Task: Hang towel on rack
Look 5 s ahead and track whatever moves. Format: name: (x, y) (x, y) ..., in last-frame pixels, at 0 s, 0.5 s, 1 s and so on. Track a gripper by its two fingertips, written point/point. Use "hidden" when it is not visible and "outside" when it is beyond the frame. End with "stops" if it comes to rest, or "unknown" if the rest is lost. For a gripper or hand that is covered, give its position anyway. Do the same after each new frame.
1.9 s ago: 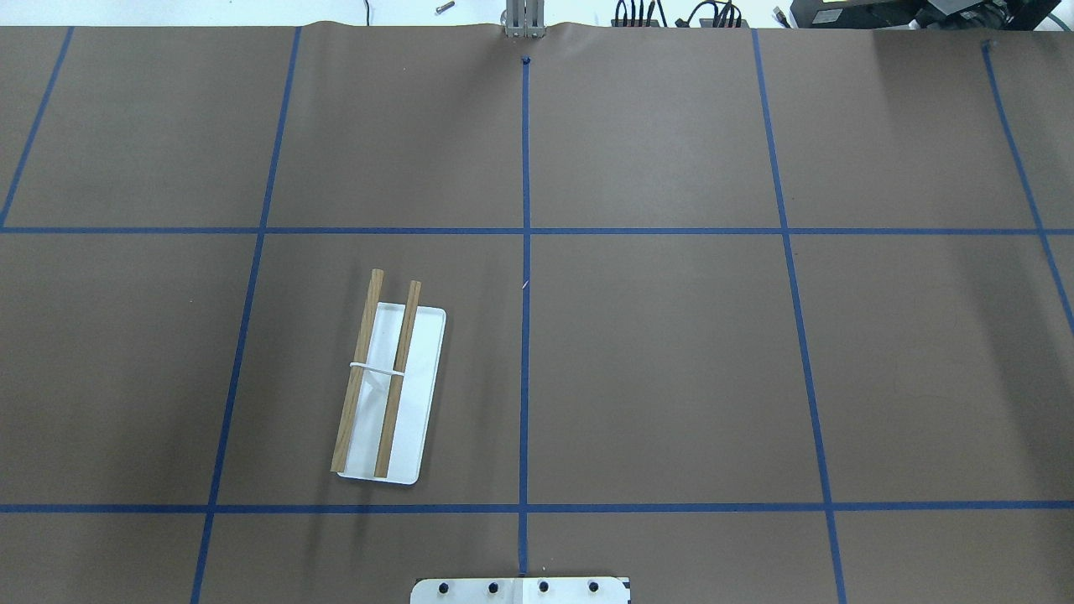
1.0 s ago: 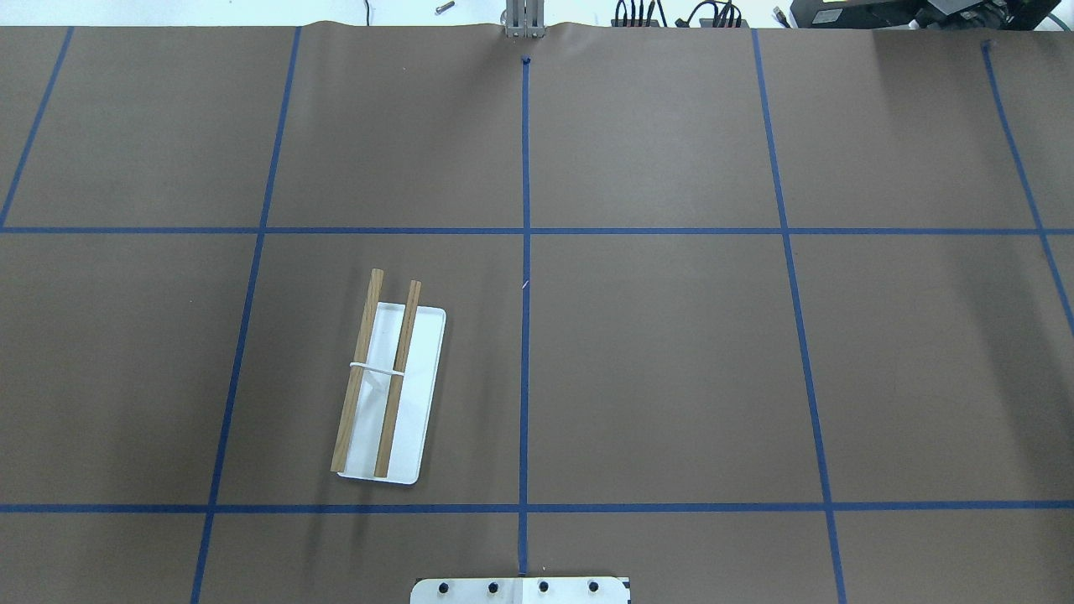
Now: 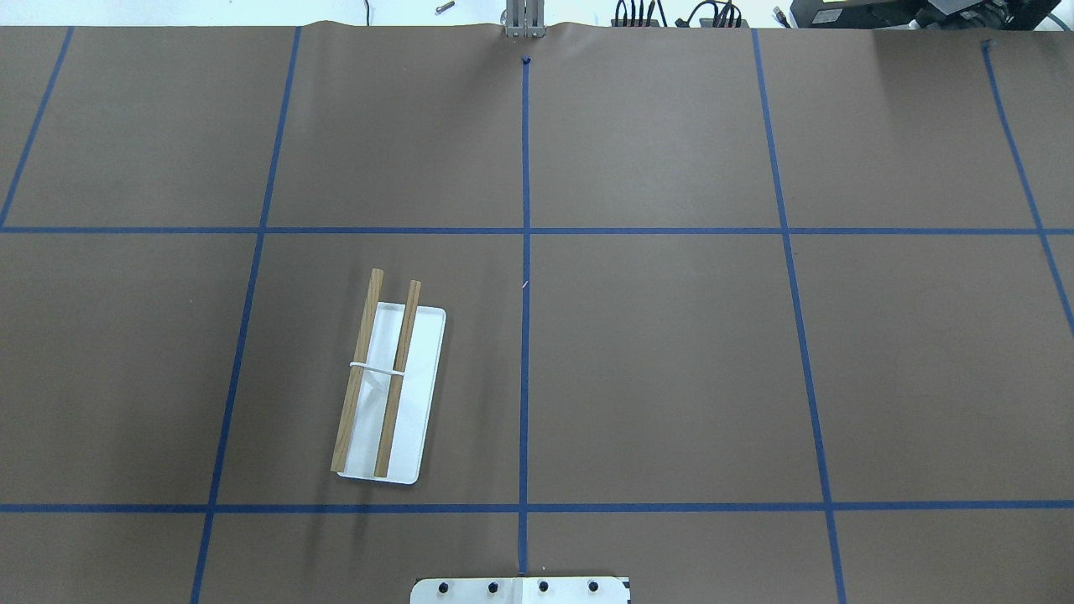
grey towel: hidden hidden hidden hidden hidden hidden hidden hidden (997, 211) (862, 187) (702, 188)
robot's right gripper: outside outside outside outside outside outside outside outside outside (897, 101)/(898, 100) (714, 105)/(715, 104)

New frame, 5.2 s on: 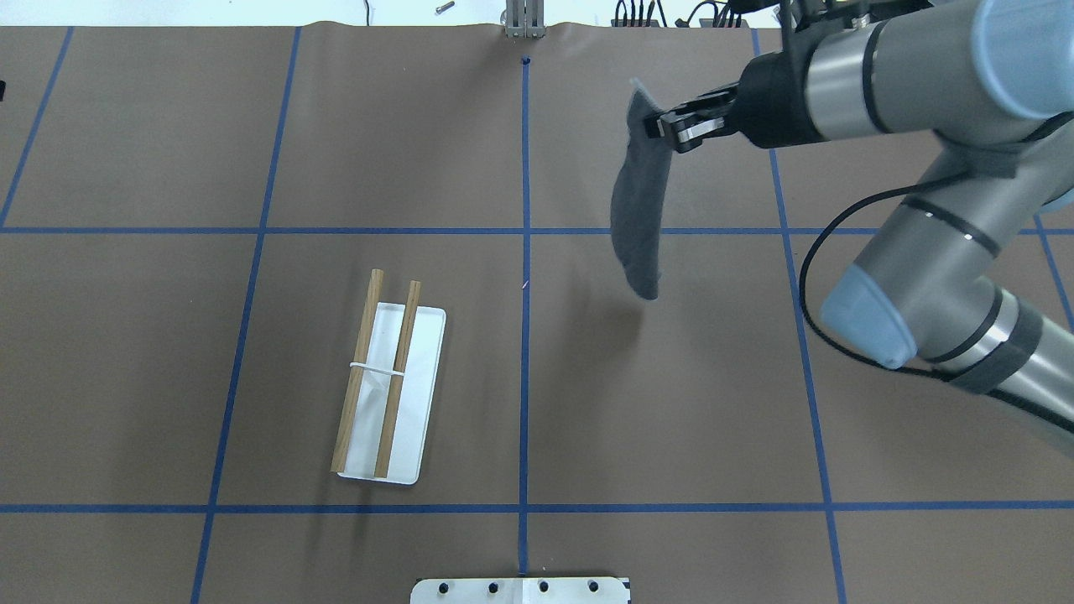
grey towel: (639, 195) (532, 242) (494, 256) (485, 273) (477, 290) (473, 298) (473, 299) (472, 299) (466, 290) (459, 281) (450, 276)
robot's left gripper: outside (118, 102)/(173, 69) (287, 147)/(343, 99) (368, 177)/(422, 131) (399, 192)/(442, 157) (420, 209)/(459, 180) (443, 200)/(449, 196) (444, 198)/(445, 198) (443, 199)/(444, 198) (438, 200)/(439, 199) (423, 209)/(424, 209)
robot's right gripper: (649, 126)/(650, 126) (519, 165)/(521, 165) (471, 177)/(472, 176) (448, 204)/(450, 203) (441, 220)/(443, 219) (442, 221)/(444, 220) (443, 221)/(444, 220) (443, 219)/(445, 218) (425, 220)/(475, 199) (463, 198)/(538, 177) (609, 131)/(678, 122)

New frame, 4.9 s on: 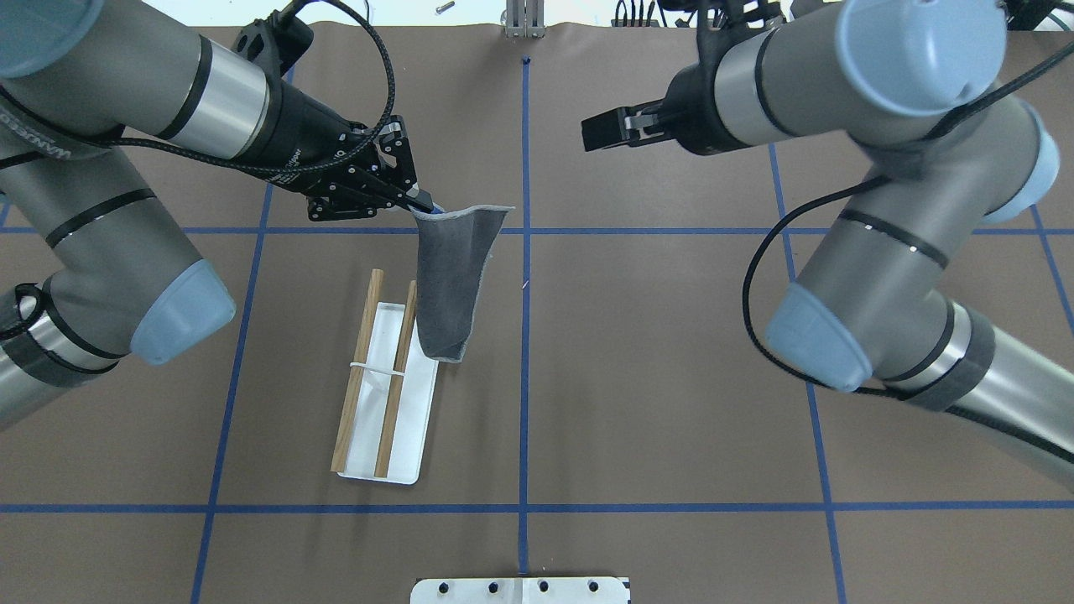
grey towel: (453, 273) (427, 291) (402, 309) (377, 321) (362, 316) (377, 323) (392, 329) stops
robot's left gripper: (425, 207)/(426, 207) (401, 249)/(402, 249) (348, 273)/(348, 272) (264, 289)/(265, 289) (233, 291)/(234, 291) (204, 285)/(236, 281) (119, 236)/(176, 240) outside outside outside outside
robot's right gripper: (586, 142)/(656, 130) (732, 103)/(795, 101) (845, 109)/(905, 95) (962, 126)/(1016, 98) (1029, 139)/outside (1064, 154)/outside outside outside outside stops

